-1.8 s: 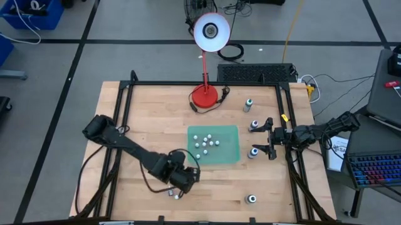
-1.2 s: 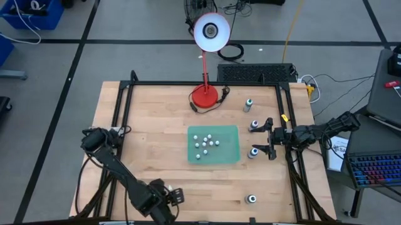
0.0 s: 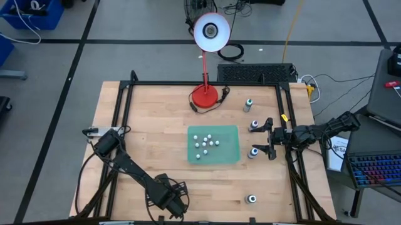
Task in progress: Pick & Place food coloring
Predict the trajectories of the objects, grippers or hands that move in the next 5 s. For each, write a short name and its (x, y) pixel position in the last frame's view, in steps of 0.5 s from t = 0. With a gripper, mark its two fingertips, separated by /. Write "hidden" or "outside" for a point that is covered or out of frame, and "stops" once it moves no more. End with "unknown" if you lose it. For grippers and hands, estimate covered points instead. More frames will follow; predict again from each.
small white-capped food coloring bottle: hidden hidden hidden hidden hidden (185, 158) (197, 155) hidden hidden (201, 140) (202, 140)
robot's left gripper: (165, 195)/(174, 192) (165, 195)/(174, 192) (168, 190)/(170, 190) (166, 175)/(169, 175) (178, 163)/(180, 164) (183, 156)/(185, 158) (188, 153)/(188, 155) (184, 141)/(185, 144) (184, 136)/(184, 138) (185, 134)/(185, 137) (190, 135)/(190, 138)
robot's right gripper: (251, 145)/(251, 131) (251, 145)/(251, 131) (251, 145)/(251, 131) (251, 145)/(251, 131) (251, 145)/(251, 131) (251, 144)/(251, 131) (253, 141)/(252, 128) (251, 129)/(254, 119) (250, 123)/(255, 114) (240, 123)/(248, 115) (231, 138)/(233, 125)

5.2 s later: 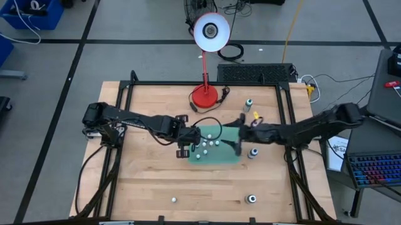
robot's left gripper: (190, 136)/(190, 138) (190, 134)/(191, 136) (191, 137)/(191, 139) (193, 138)/(193, 140) (193, 138)/(193, 140) (196, 134)/(196, 141) (192, 126)/(193, 135) (168, 121)/(169, 128) (162, 120)/(164, 127) (157, 119)/(158, 125) (157, 119)/(159, 126)
robot's right gripper: (219, 138)/(221, 125) (198, 146)/(199, 132) (194, 143)/(194, 131) (193, 140)/(194, 131) (194, 139)/(194, 134) (195, 141)/(194, 139) (208, 140)/(208, 138) (225, 128)/(225, 126) (224, 130)/(225, 128) (225, 131)/(225, 129) (226, 138)/(227, 136)

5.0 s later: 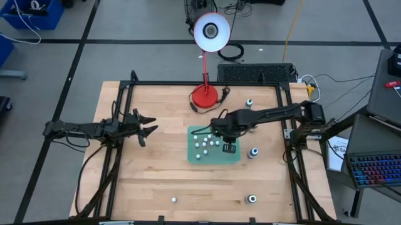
robot's right gripper: (226, 138)/(227, 136) (224, 139)/(224, 138) (222, 139)/(222, 138) (221, 136)/(221, 134) (224, 135)/(225, 130) (256, 122)/(259, 117) (250, 128)/(249, 122) stops

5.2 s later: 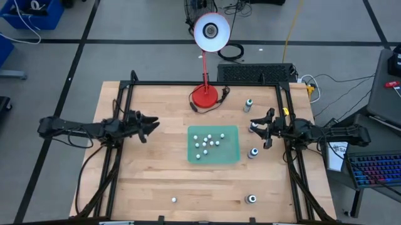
robot's left gripper: (160, 118)/(161, 123) (168, 151)/(167, 158) (174, 198)/(173, 202) (171, 201)/(171, 210) (174, 196)/(173, 206) (175, 194)/(175, 204) (175, 196)/(174, 203) (177, 200)/(177, 202) (192, 167)/(192, 169) (202, 148)/(202, 150) (203, 153)/(203, 155)

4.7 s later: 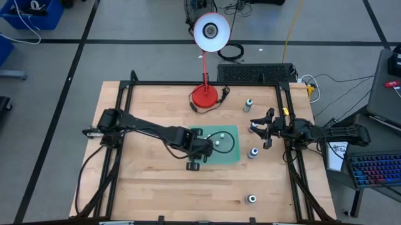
robot's left gripper: (202, 151)/(202, 153) (204, 153)/(204, 155) (205, 156)/(204, 158) (205, 155)/(205, 159) (208, 154)/(207, 159) (187, 133)/(187, 140) (166, 134)/(165, 140) (152, 129)/(151, 135) (157, 135)/(156, 140) (159, 130)/(159, 135) (159, 129)/(159, 135)

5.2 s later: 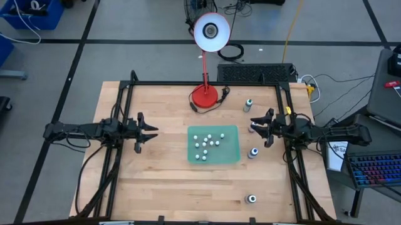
green-topped food coloring can: (248, 106) (248, 106) (248, 106) (248, 106) (248, 105) (249, 105) (249, 105) hidden (226, 128) hidden hidden
robot's right gripper: (250, 125)/(250, 119) (252, 107)/(256, 103) (250, 96)/(259, 91) (243, 103)/(251, 98) (245, 106)/(252, 101) (247, 105)/(255, 100) (248, 105)/(252, 102) (241, 105)/(245, 102) (229, 128)/(231, 123) (231, 132)/(233, 127) (231, 131)/(232, 126)

